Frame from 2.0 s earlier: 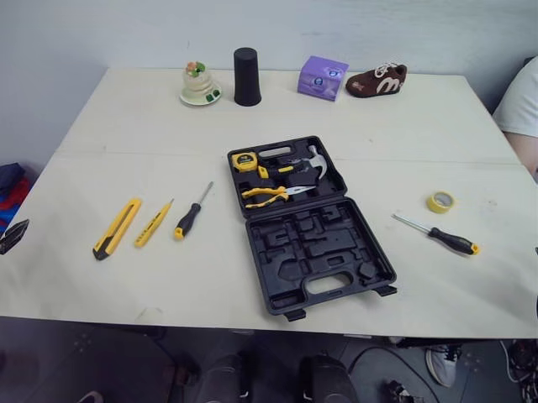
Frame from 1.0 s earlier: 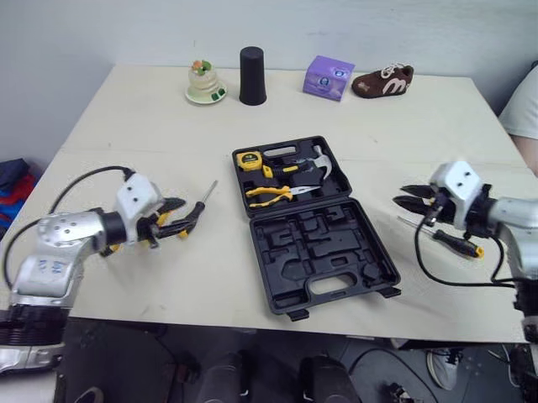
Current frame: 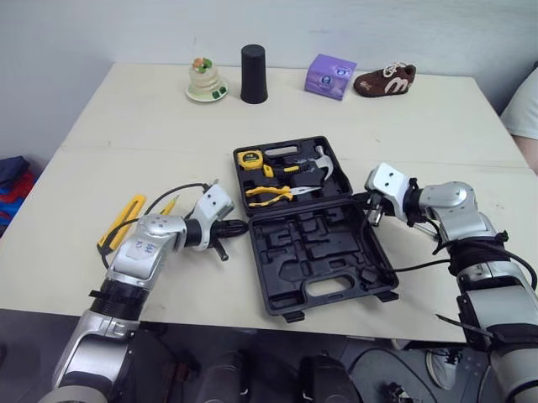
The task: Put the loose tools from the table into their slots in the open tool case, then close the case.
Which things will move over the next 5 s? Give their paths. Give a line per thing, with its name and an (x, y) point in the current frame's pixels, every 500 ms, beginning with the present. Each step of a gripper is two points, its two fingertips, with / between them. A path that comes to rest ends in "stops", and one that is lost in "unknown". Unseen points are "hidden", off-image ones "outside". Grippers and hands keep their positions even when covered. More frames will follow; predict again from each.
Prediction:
black plastic tool case: (310, 225) (300, 239) (302, 244) (301, 245) (299, 246) (297, 245) (294, 243) (300, 244) stops
black and yellow flathead screwdriver: (198, 209) hidden (204, 209) (203, 208) (200, 209) (198, 209) (196, 209) (203, 208) (203, 208) (207, 198) (233, 180)
black and yellow Phillips screwdriver: (444, 238) hidden hidden (453, 244) (447, 241) (444, 239) (440, 238) (448, 241) (449, 241) stops
yellow utility knife: (122, 224) (124, 223) (128, 221) (128, 221) (125, 223) (123, 223) (121, 224) hidden (129, 222) (129, 221) (132, 217)
left gripper: (249, 228)/(247, 223) (245, 222)/(244, 217) (241, 222)/(239, 218) (173, 216)/(164, 209) (49, 222)/(13, 210) (93, 227)/(57, 213) (136, 232)/(102, 215) (206, 221)/(173, 209) (210, 217)/(185, 206) (205, 216)/(193, 207) (221, 198)/(213, 185)
right gripper: (350, 200)/(351, 196) (352, 230)/(353, 225) (364, 236)/(365, 231) (421, 236)/(427, 227) (502, 262)/(527, 239) (446, 247)/(472, 216) (391, 233)/(417, 194) (372, 241)/(389, 196) (361, 247)/(375, 200) (355, 239)/(373, 191) (374, 243)/(392, 198)

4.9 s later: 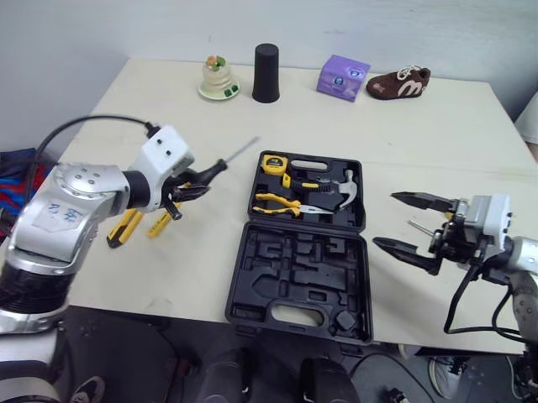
black plastic tool case: (303, 245) (302, 244) (302, 244) (302, 244) (302, 242) (302, 241) (300, 241) (299, 245) (296, 247) (293, 245) (290, 244)
black and yellow flathead screwdriver: (219, 166) (293, 235) (291, 237) (290, 236) (289, 234) (288, 232) (287, 233) (286, 236) (284, 238) (280, 238) (277, 238)
black and yellow Phillips screwdriver: (453, 243) (451, 241) (450, 241) (451, 241) (453, 242) (454, 243) (453, 243) (449, 245) (446, 245) (444, 242) (441, 240)
yellow voltage tester pen: (168, 215) hidden hidden hidden hidden hidden (171, 217) (171, 221) (168, 224) (163, 225) (160, 226)
yellow utility knife: (132, 217) hidden (129, 220) (131, 219) (133, 219) (135, 218) (134, 219) (135, 224) (133, 228) (127, 229) (124, 231)
left gripper: (210, 188)/(199, 174) (263, 238)/(267, 228) (266, 241)/(270, 230) (272, 238)/(274, 228) (280, 232)/(281, 224) (288, 226)/(289, 220) (291, 231)/(291, 225) (291, 239)/(292, 234) (206, 241)/(190, 233) (65, 237)/(24, 226) (52, 233)/(8, 227)
right gripper: (372, 240)/(390, 195) (382, 254)/(399, 210) (380, 274)/(398, 230) (381, 274)/(399, 229) (381, 272)/(400, 229) (382, 271)/(402, 228) (379, 268)/(401, 226) (386, 263)/(410, 223) outside outside outside

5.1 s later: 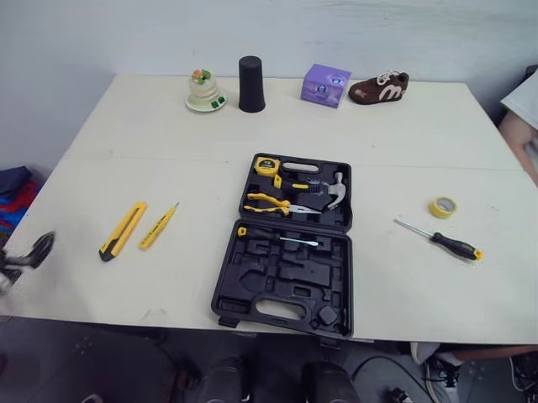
black and yellow Phillips screwdriver: (440, 239) (440, 239) (441, 239) (441, 235) (391, 220) (312, 240) (294, 248) stops
yellow voltage tester pen: (159, 227) (158, 225) hidden hidden hidden (149, 228) stops
yellow utility knife: (124, 231) hidden (120, 231) (120, 231) (112, 234) (111, 235) stops
left gripper: (55, 232)/(10, 227) (205, 222)/(182, 192) (254, 280)/(251, 230) (259, 289)/(260, 234) (241, 280)/(237, 229) (211, 286)/(203, 242) (208, 282)/(194, 242) (204, 283)/(189, 243) (206, 275)/(189, 239) (211, 274)/(195, 237) (214, 275)/(199, 237)
right gripper: outside (467, 255)/(498, 228) (452, 251)/(472, 225) (454, 254)/(467, 238) (407, 241)/(414, 225) (341, 258)/(344, 238) (316, 257)/(317, 244) (314, 258)/(315, 245) (321, 273)/(319, 239) (302, 264)/(302, 245) (286, 256)/(288, 249)

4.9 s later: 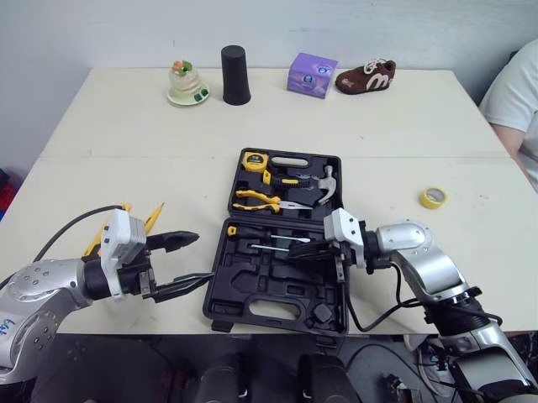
yellow voltage tester pen: (145, 228) (148, 228) (148, 229) (145, 231) (138, 234) (141, 233) (143, 232) (144, 231) (144, 231) (154, 225) (195, 212)
left gripper: (214, 274)/(199, 236) (214, 278)/(199, 239) outside outside outside outside (101, 246)/(62, 233) (140, 244)/(105, 234) (164, 242)/(137, 235) (157, 237)/(148, 230) (192, 223)/(186, 212)
right gripper: (287, 256)/(288, 249) (284, 255)/(286, 249) (350, 257)/(354, 246) (461, 261)/(469, 242) outside outside (399, 242)/(422, 206) (364, 246)/(380, 202) (338, 249)/(349, 199) (339, 251)/(352, 201) (355, 261)/(366, 212)

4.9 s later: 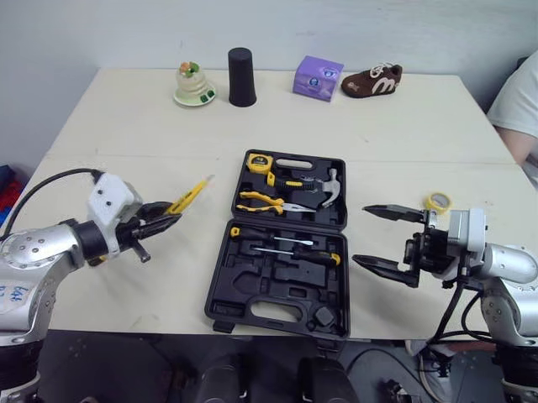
yellow voltage tester pen: (182, 203) (247, 249) (262, 257) (263, 258) (264, 259) (265, 259) (264, 260) (266, 261) (267, 262) (265, 261) (262, 261)
yellow utility knife: (109, 237) hidden (113, 232) (117, 230) hidden (119, 228) (119, 229) (122, 231) (126, 232) (122, 232) (117, 234)
left gripper: (182, 216)/(173, 204) (233, 254)/(235, 242) (247, 263)/(251, 251) (247, 268)/(253, 246) (260, 250)/(263, 234) (264, 244)/(262, 238) (262, 251)/(261, 246) (264, 255)/(263, 250) (268, 258)/(267, 253) (269, 261)/(268, 256) outside
right gripper: (351, 257)/(362, 208) (369, 276)/(378, 227) (364, 280)/(375, 229) (357, 274)/(369, 224) (355, 273)/(368, 225) (358, 277)/(370, 228) (359, 273)/(371, 225) (360, 270)/(372, 221) (360, 269)/(372, 221) (358, 269)/(371, 221) outside

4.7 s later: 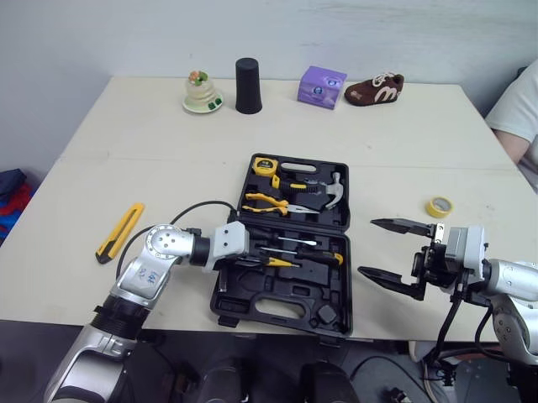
black plastic tool case: (288, 244) (285, 244) (281, 243) (277, 243) (278, 242) (279, 242) (277, 242) (280, 242) stops
black and yellow flathead screwdriver: (275, 238) (271, 238) (268, 238) (264, 238) (265, 237) (265, 237) (264, 237) (267, 236) stops
yellow utility knife: (120, 233) (115, 235) (110, 237) (104, 239) (105, 238) (106, 238) (107, 240) (151, 227) (231, 226) (271, 275) (278, 286)
left gripper: (270, 263)/(269, 258) outside outside outside outside (115, 251)/(84, 244) (116, 248)/(94, 242) (156, 236)/(143, 225) (228, 239)/(222, 220) (262, 285)/(259, 265) (266, 297)/(268, 269)
right gripper: (357, 269)/(370, 222) outside outside outside outside (357, 255)/(371, 202) (354, 265)/(363, 211) (358, 274)/(367, 221) (374, 284)/(386, 235) (387, 301)/(404, 254) (387, 299)/(406, 252)

